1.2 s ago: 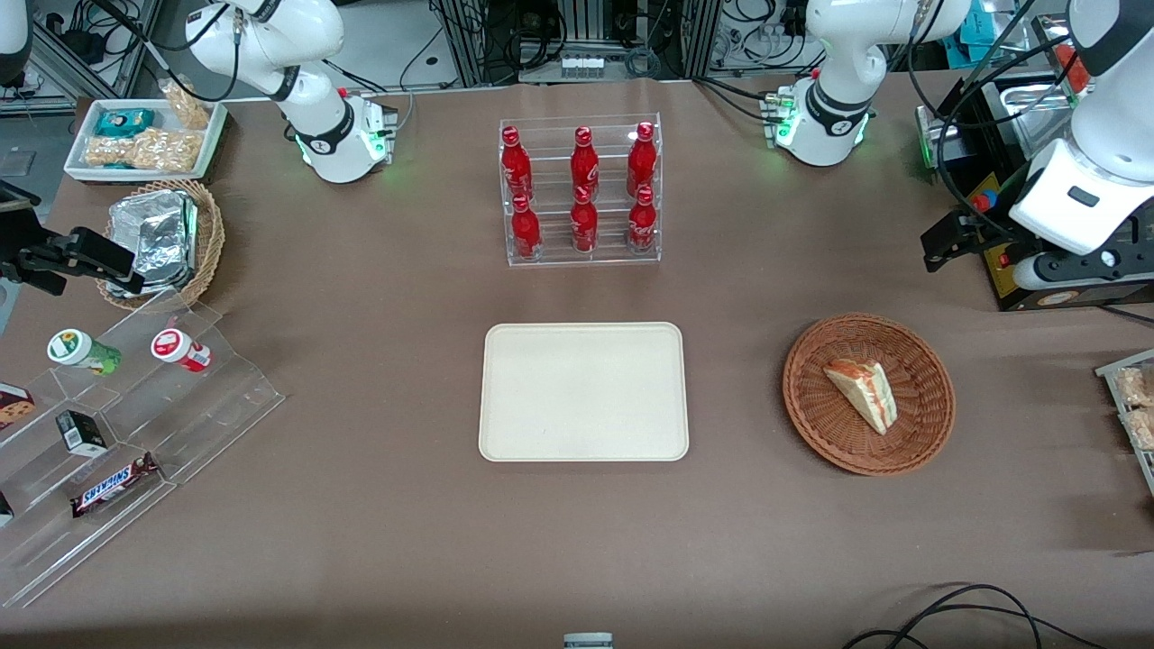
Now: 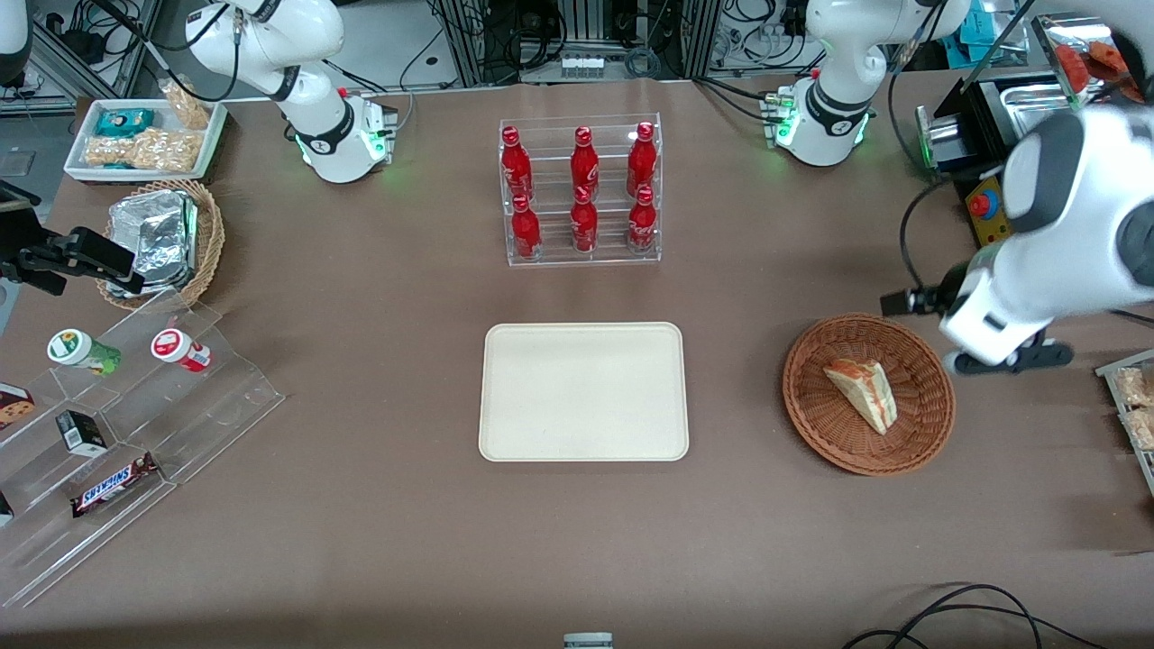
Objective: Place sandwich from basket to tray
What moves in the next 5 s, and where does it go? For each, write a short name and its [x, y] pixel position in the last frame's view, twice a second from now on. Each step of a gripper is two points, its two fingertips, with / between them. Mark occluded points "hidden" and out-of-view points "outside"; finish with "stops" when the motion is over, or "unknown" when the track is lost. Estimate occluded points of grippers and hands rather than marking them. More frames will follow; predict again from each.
wedge sandwich: [865, 391] [865, 391] [865, 391] [864, 388] [836, 371] [695, 393] [616, 396] [581, 397] stops
gripper: [889, 311]/[952, 304] [866, 368]/[918, 354] [858, 405]/[885, 367] [858, 387]/[869, 369] [845, 364]/[855, 353] [686, 378]/[693, 375] [586, 378]/[594, 377] [583, 383]/[591, 382] [570, 382]/[599, 377] [590, 347]/[646, 334] [694, 357]/[749, 331]

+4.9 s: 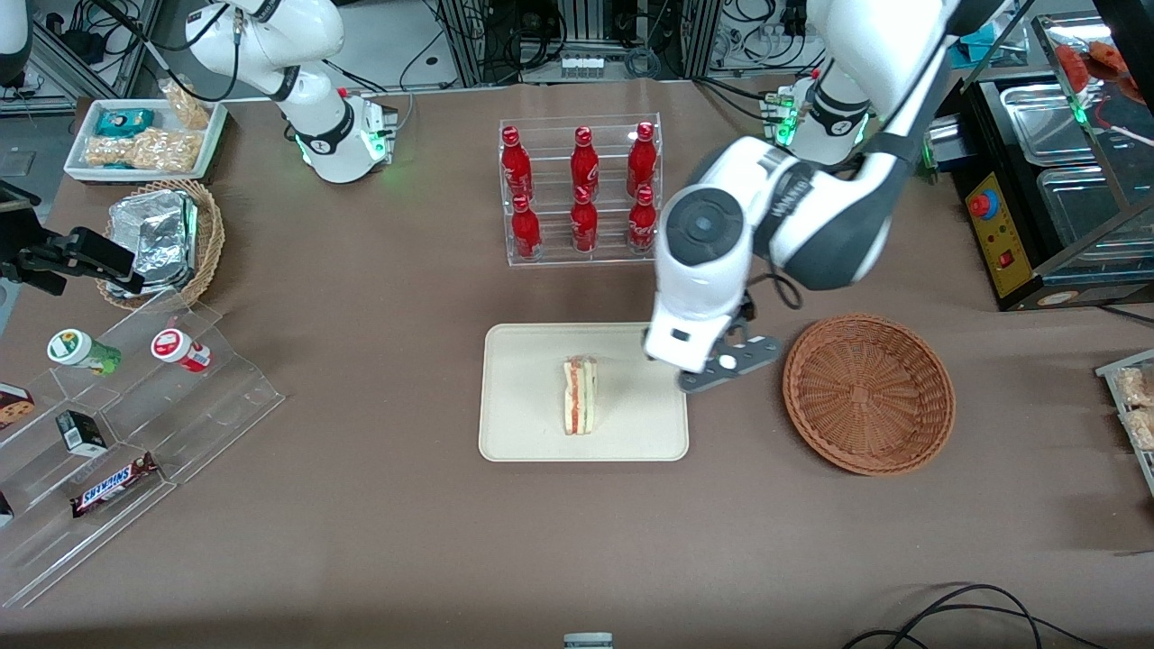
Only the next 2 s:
gripper: [673, 354]/[729, 331] [782, 345]/[837, 316] [862, 311]/[926, 295] [962, 281]/[1036, 272] unknown

